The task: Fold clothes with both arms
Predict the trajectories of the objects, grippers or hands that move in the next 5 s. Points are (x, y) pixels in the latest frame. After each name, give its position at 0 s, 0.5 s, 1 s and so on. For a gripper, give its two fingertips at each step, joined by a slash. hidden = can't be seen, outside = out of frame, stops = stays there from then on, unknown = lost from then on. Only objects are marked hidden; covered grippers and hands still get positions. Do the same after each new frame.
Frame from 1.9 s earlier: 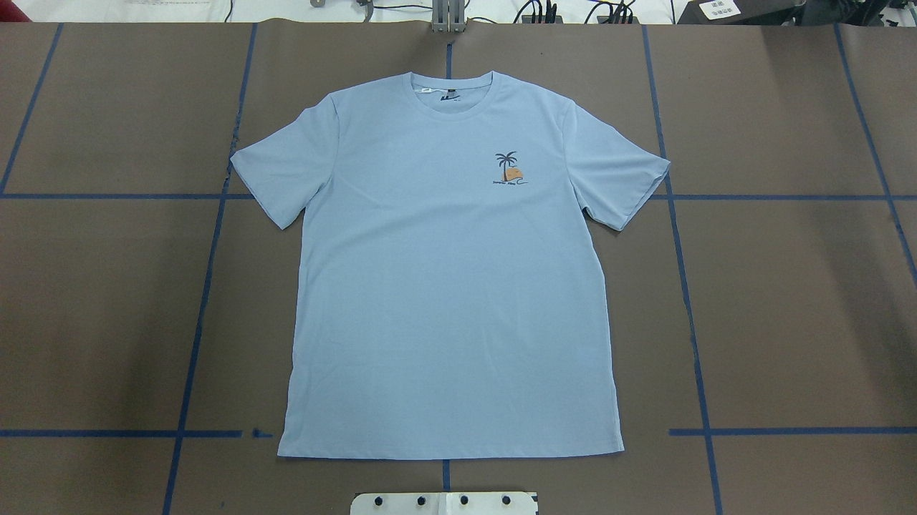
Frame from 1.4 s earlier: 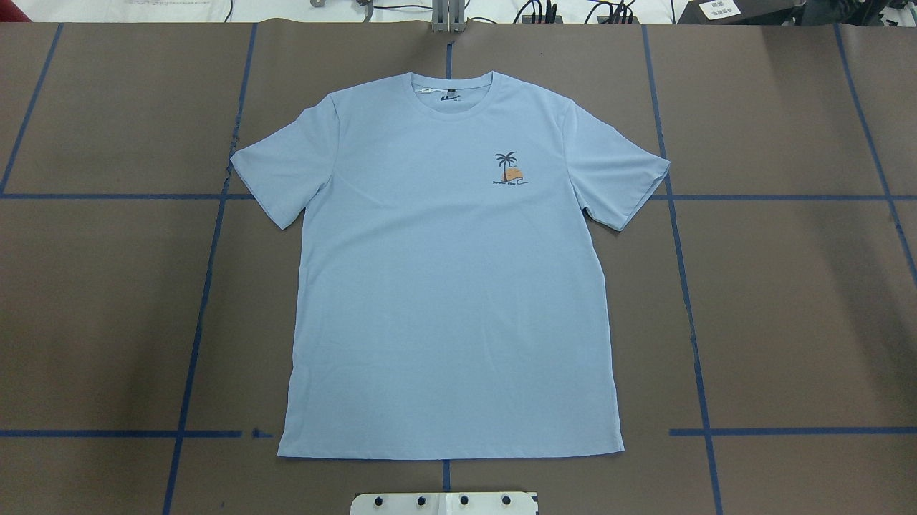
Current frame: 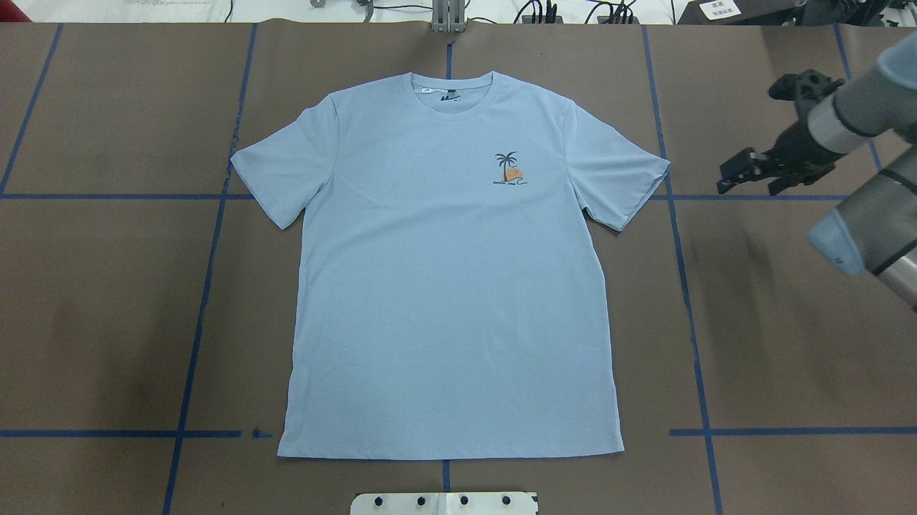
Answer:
robot's left gripper: outside outside outside outside outside outside (100, 173)/(144, 181) (197, 164)/(240, 166) (216, 149)/(246, 148) (227, 151)/(252, 151) (237, 161)/(257, 161)
robot's right gripper: (667, 181)/(712, 187) (645, 174)/(678, 182) (649, 166)/(673, 172) (647, 168)/(648, 168) (538, 164)/(538, 164) (472, 145)/(480, 148) (425, 146)/(463, 163) (496, 193)/(543, 214) (585, 232)/(633, 253) (599, 237)/(646, 258) (601, 237)/(648, 258)

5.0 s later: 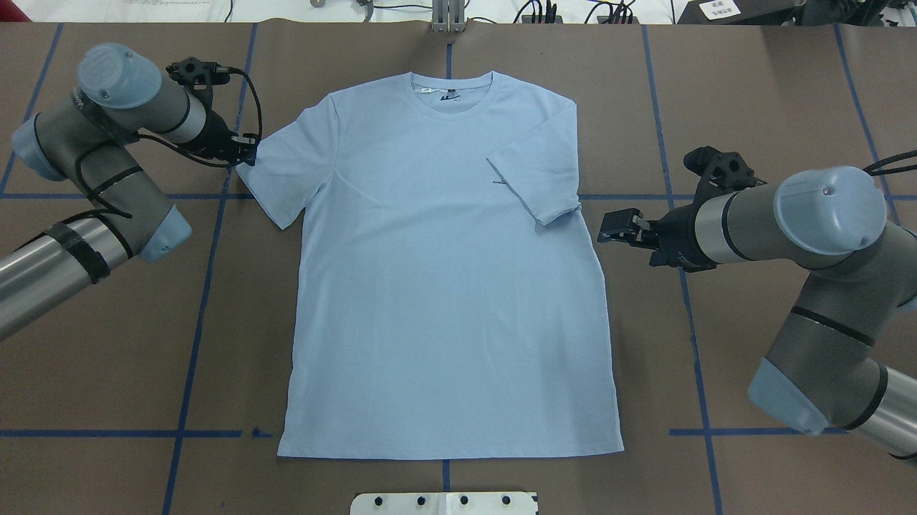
robot's left gripper: (240, 161)/(255, 161) (264, 153)/(264, 153) (370, 155)/(371, 154) (402, 154)/(414, 150) (375, 217)/(414, 200) (344, 262)/(385, 245) (323, 269)/(364, 252) (319, 269)/(360, 251) (318, 268)/(359, 251) (319, 338)/(361, 319) (287, 438)/(327, 423)
robot's right gripper: (601, 237)/(648, 258) (604, 237)/(651, 259) (614, 243)/(662, 264) (612, 242)/(659, 264) (590, 261)/(636, 287) (557, 358)/(604, 386) (578, 426)/(618, 451) (597, 437)/(629, 458) (612, 446)/(613, 447) stops

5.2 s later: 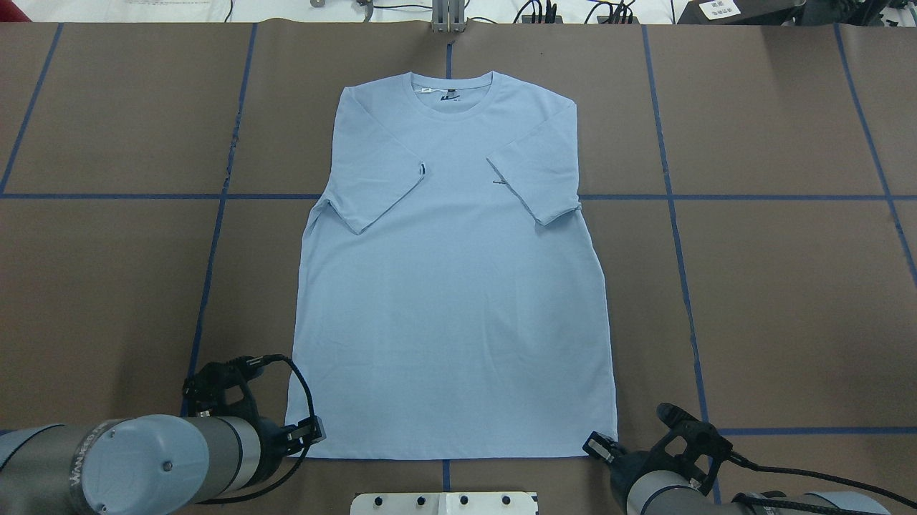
light blue t-shirt: (451, 270) (451, 270) (451, 270) (452, 270) (453, 270) (456, 266) (459, 261) (460, 236) (454, 207) (449, 194) (447, 187)
robot's left gripper: (275, 456)/(311, 442) (272, 468)/(305, 455) (271, 461)/(302, 449) (283, 458)/(296, 453) (313, 453)/(314, 453) (308, 469)/(309, 469) (294, 445)/(295, 444) (306, 273)/(307, 273) (298, 154)/(299, 154) (306, 121)/(307, 121) (303, 114)/(304, 114)
robot's right gripper: (608, 444)/(608, 444) (610, 444)/(610, 444) (610, 443)/(610, 443) (611, 443)/(611, 443) (613, 442)/(613, 443) (635, 461)/(635, 461) (643, 419)/(643, 419) (603, 279)/(604, 279) (587, 173)/(587, 173) (589, 131)/(589, 132) (576, 118)/(577, 118)

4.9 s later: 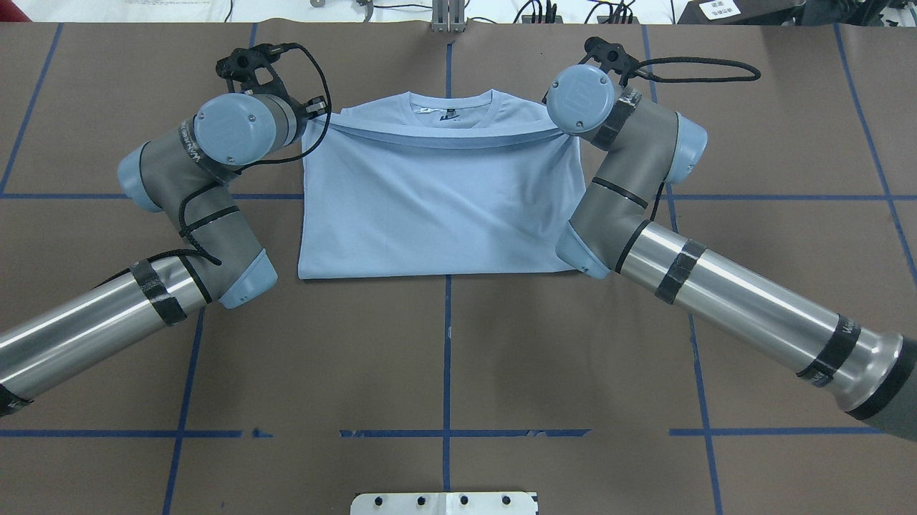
light blue t-shirt: (447, 187) (447, 187) (447, 187) (447, 187) (447, 187) (450, 190) (454, 193) (478, 225) (526, 310) (550, 366) (550, 366)
robot's left gripper: (304, 114)/(304, 114) (295, 114)/(302, 111) (290, 113)/(303, 108) (292, 117)/(306, 111) (294, 118)/(308, 113) (296, 120)/(310, 114) (298, 119)/(312, 114) (303, 117)/(316, 112) (317, 129)/(332, 123) (331, 188)/(346, 178) (345, 301)/(367, 287)
robot's right gripper: (578, 119)/(578, 119) (567, 110)/(576, 115) (571, 130)/(597, 147) (600, 221)/(627, 244) (582, 221)/(610, 248) (575, 238)/(604, 264) (584, 252)/(591, 259) (611, 295)/(612, 296) (643, 479)/(645, 481) (623, 472)/(663, 502) (604, 337)/(648, 381)

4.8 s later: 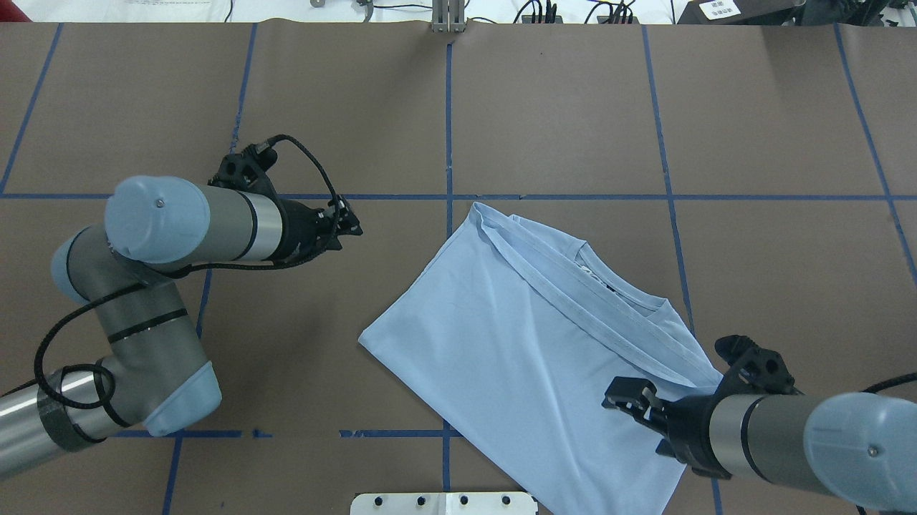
light blue t-shirt: (550, 366) (550, 366) (550, 366) (550, 366) (550, 366) (531, 353) (485, 305) (449, 254) (437, 240) stops
robot's left gripper: (341, 244)/(359, 232) (350, 334)/(374, 321) (362, 351)/(386, 338) (364, 347)/(385, 336) (370, 334)/(371, 333) (346, 277)/(346, 277) (347, 163)/(347, 163) (351, 115)/(351, 115) (342, 111)/(343, 111) (341, 110)/(355, 103) (326, 122)/(342, 115)
robot's right gripper: (608, 402)/(656, 443) (597, 301)/(639, 343) (568, 261)/(607, 302) (564, 257)/(604, 297) (564, 258)/(605, 298) (566, 258)/(606, 298) (567, 257)/(608, 297) (566, 245)/(606, 284) (540, 232)/(580, 271) (505, 239)/(538, 268) (483, 301)/(519, 313)

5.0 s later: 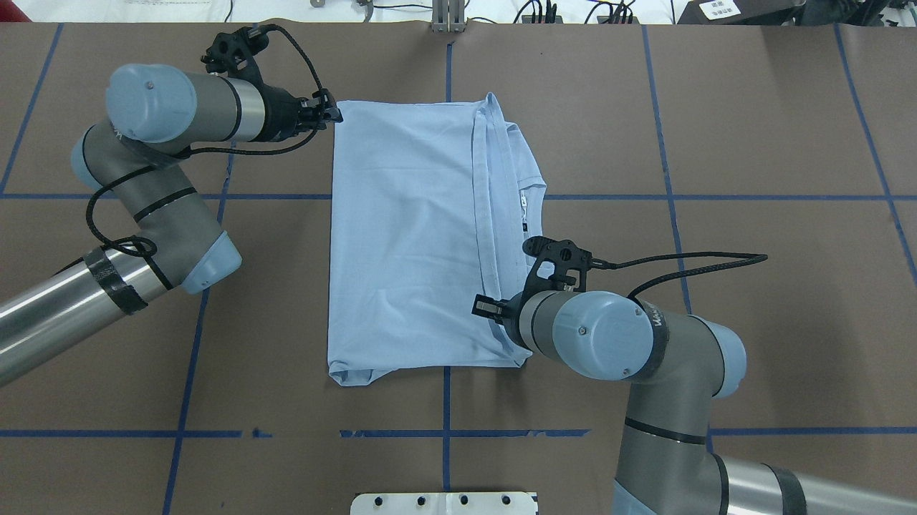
robot's right gripper: (485, 306)/(517, 315) (495, 324)/(510, 323) (498, 326)/(509, 325) (506, 325)/(506, 325) (528, 331)/(528, 331) (526, 331)/(532, 330) (508, 327)/(535, 333) (506, 328)/(533, 348) (504, 342)/(532, 361) stops

